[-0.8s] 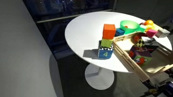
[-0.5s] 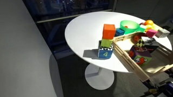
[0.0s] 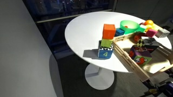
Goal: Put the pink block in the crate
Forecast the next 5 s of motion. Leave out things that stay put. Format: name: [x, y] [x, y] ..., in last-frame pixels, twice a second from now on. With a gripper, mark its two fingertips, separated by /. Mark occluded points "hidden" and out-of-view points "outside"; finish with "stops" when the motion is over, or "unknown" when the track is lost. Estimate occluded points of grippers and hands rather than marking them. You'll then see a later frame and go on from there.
pink block: [152, 33] [152, 33] [152, 33] [152, 33] [152, 33] [152, 33] [152, 33] [152, 33] [153, 32] [155, 31] [157, 29]
gripper: outside outside outside/[164, 24] [167, 26]/[158, 28] [163, 28]/[154, 30] [161, 27]/[153, 30] [157, 29]/[149, 32] [156, 31]/[148, 34] [153, 33]/[148, 34] [155, 31]/[150, 32] [160, 28]/[155, 30]

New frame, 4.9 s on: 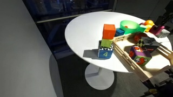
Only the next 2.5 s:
pink block: [157, 30] [157, 28] [157, 27] [153, 29] [125, 41] [120, 43]
gripper: [159, 28]/[154, 30] [165, 25]/[160, 27] [162, 24]/[158, 26] [155, 27]/[151, 30] [157, 26]/[150, 32] [168, 28]/[160, 33]

